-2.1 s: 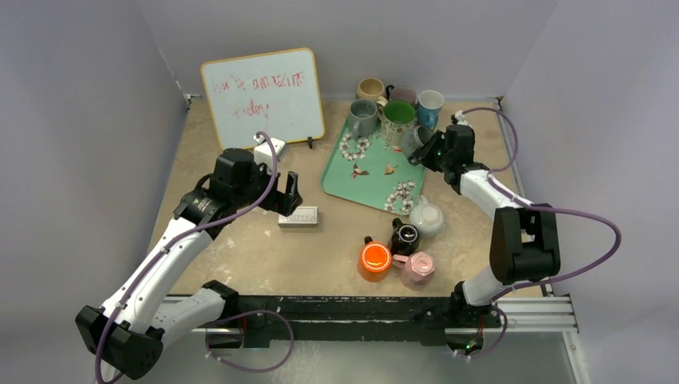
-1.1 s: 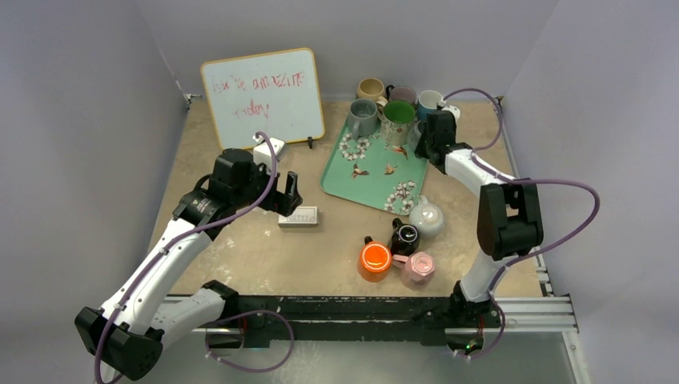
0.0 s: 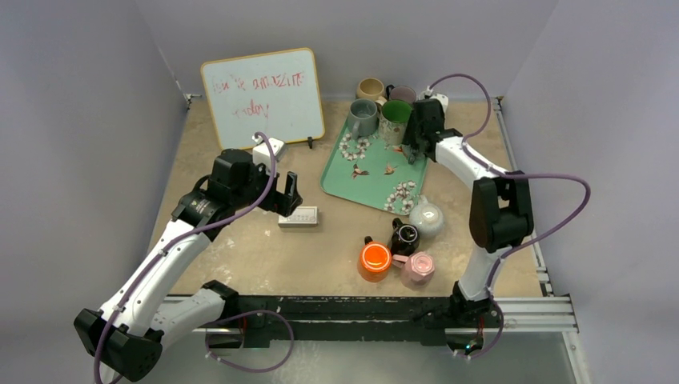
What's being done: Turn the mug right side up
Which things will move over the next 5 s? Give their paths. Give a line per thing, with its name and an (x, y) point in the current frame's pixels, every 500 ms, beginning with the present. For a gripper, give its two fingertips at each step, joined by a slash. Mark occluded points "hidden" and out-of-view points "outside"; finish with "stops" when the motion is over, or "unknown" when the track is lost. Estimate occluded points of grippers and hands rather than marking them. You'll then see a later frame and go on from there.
orange mug: (375, 261) (375, 261) (375, 261) (374, 261) (369, 261) (360, 260) (352, 258) (344, 257) (342, 260) (341, 257) (340, 253)
robot's left gripper: (274, 187)/(301, 200) (287, 193)/(311, 203) (328, 210)/(350, 224) (361, 224)/(383, 244) (371, 236)/(392, 259) (352, 236)/(373, 256) (327, 219)/(353, 233) (345, 224)/(364, 235) (348, 238)/(355, 242) (357, 238)/(360, 240) (351, 228)/(354, 230)
robot's right gripper: (409, 138)/(423, 142) (408, 140)/(432, 145) (401, 172)/(429, 178) (414, 173)/(442, 183) (414, 176)/(442, 185) (414, 175)/(442, 184) (412, 174)/(440, 183) (411, 174)/(439, 182) (410, 176)/(437, 183) (408, 175)/(436, 182) (395, 181)/(420, 184)

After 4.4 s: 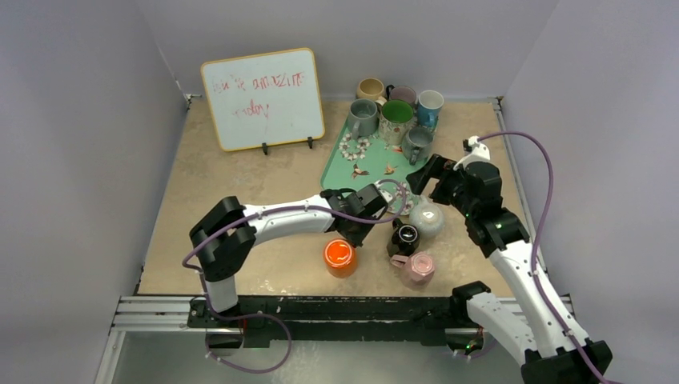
orange mug: (341, 258) (340, 254) (340, 250) (336, 249) (334, 241) (337, 226) (351, 226) (354, 229) (356, 216) (359, 188) (360, 167)
robot's left gripper: (357, 239)/(359, 241) (352, 228)/(355, 231) (350, 226)/(354, 230) (349, 232)/(352, 234) (346, 223)/(348, 225) (339, 203)/(341, 204) (354, 203)/(355, 205) (354, 202)/(355, 204) (352, 203)/(354, 205) (316, 190)/(337, 206) (277, 198)/(305, 218)
robot's right gripper: (409, 175)/(436, 182) (395, 181)/(421, 184) (393, 181)/(418, 182) (393, 181)/(417, 182) (390, 182)/(413, 181) (378, 192)/(385, 186) (365, 201)/(368, 193) (359, 207)/(360, 200) (354, 206)/(354, 205) (355, 170)/(357, 168) (358, 157)/(360, 153)

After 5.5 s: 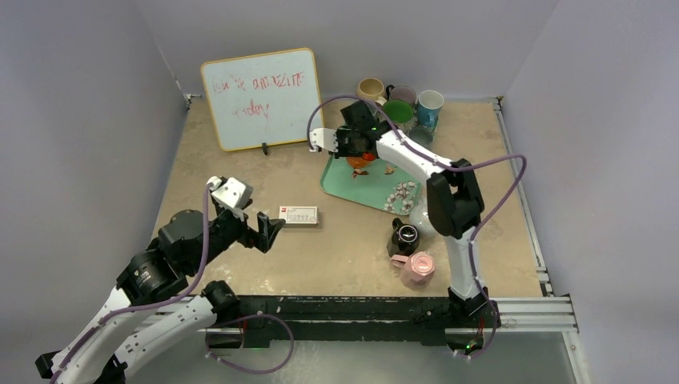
black mug: (404, 238) (404, 238) (404, 238) (404, 238) (404, 238) (404, 238) (404, 238) (402, 240) (396, 244) (378, 243) (358, 245)
robot's left gripper: (255, 199)/(285, 219) (252, 199)/(282, 219) (251, 199)/(282, 218) (252, 199)/(283, 217) (288, 199)/(312, 220) (310, 199)/(331, 219) (329, 211)/(347, 226) (371, 238)/(378, 258) (382, 245)/(383, 267) (357, 216)/(366, 237) (315, 206)/(337, 202)
robot's right gripper: (346, 149)/(346, 146) (343, 146)/(342, 138) (342, 140)/(341, 131) (335, 145)/(339, 132) (345, 159)/(364, 142) (371, 195)/(393, 193) (408, 227)/(433, 235) (405, 242)/(428, 249) (399, 246)/(422, 251) (382, 240)/(404, 238) (358, 237)/(374, 234)

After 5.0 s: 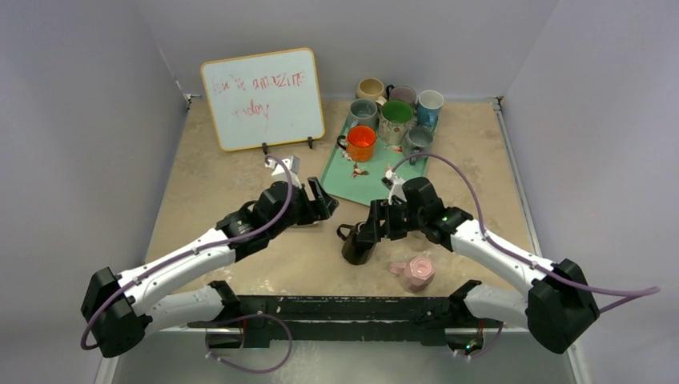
black mug: (358, 245) (355, 246) (353, 247) (351, 247) (349, 247) (344, 244) (342, 238) (345, 235) (347, 232) (345, 228) (345, 226)
robot's left gripper: (315, 206)/(337, 202) (311, 229)/(330, 212) (317, 239)/(329, 222) (329, 235)/(338, 220) (338, 233)/(341, 228) (337, 228)/(339, 226) (338, 216)/(340, 214) (346, 216)/(348, 217) (358, 229)/(359, 230) (361, 232)/(362, 234) (365, 235)/(366, 237)
robot's right gripper: (358, 237)/(374, 234) (355, 240)/(371, 235) (350, 243)/(368, 236) (347, 245)/(365, 236) (346, 245)/(365, 236) (347, 243)/(369, 234) (353, 211)/(381, 207) (357, 204)/(382, 202) (360, 203)/(371, 201) (352, 210)/(363, 208) (352, 218)/(362, 215)

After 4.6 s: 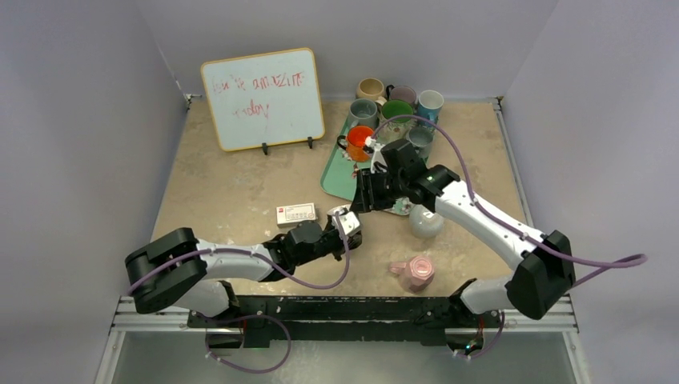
black mug: (345, 228) (345, 226) (347, 221) (353, 207) (364, 183) (392, 164) (387, 148) (388, 144) stops
robot's left gripper: (361, 233)/(362, 235) (365, 235)/(366, 238) (367, 236)/(368, 238) (353, 213)/(369, 230) (317, 195)/(342, 203) (297, 194)/(324, 209) (291, 197)/(319, 212) (289, 196)/(317, 211) (285, 197)/(314, 213) (276, 194)/(305, 212) (255, 190)/(288, 207)
robot's right gripper: (351, 209)/(362, 207) (351, 219)/(361, 216) (357, 224)/(359, 223) (360, 210)/(362, 209) (370, 188)/(373, 187) (397, 170)/(400, 170) (389, 156)/(392, 156) (389, 151)/(393, 151) (384, 145)/(399, 143) (383, 161)/(399, 153) (373, 224)/(380, 208)

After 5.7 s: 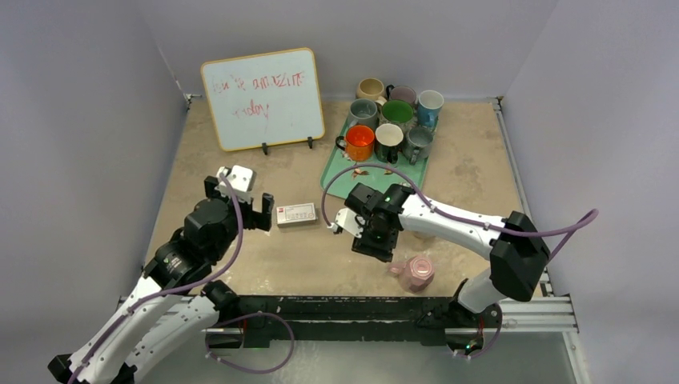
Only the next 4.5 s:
pink mug: (415, 274) (416, 273) (411, 268) (394, 261) (376, 258) (369, 253) (365, 247) (364, 244) (359, 240) (349, 240)
robot's left gripper: (237, 188)/(273, 200) (221, 188)/(260, 195) (220, 189)/(258, 196) (218, 191)/(257, 198) (220, 193)/(258, 199) (219, 194)/(258, 199) (242, 231)/(263, 212) (274, 247)/(288, 224) (293, 249)/(304, 225) (313, 242)/(322, 219)
robot's right gripper: (384, 259)/(387, 241) (399, 271)/(402, 253) (401, 264)/(401, 263) (378, 257)/(379, 255) (356, 253)/(357, 251) (351, 247)/(352, 245) (349, 242)/(349, 240) (350, 238)/(351, 236) (346, 233)/(347, 231) (337, 234)/(337, 232)

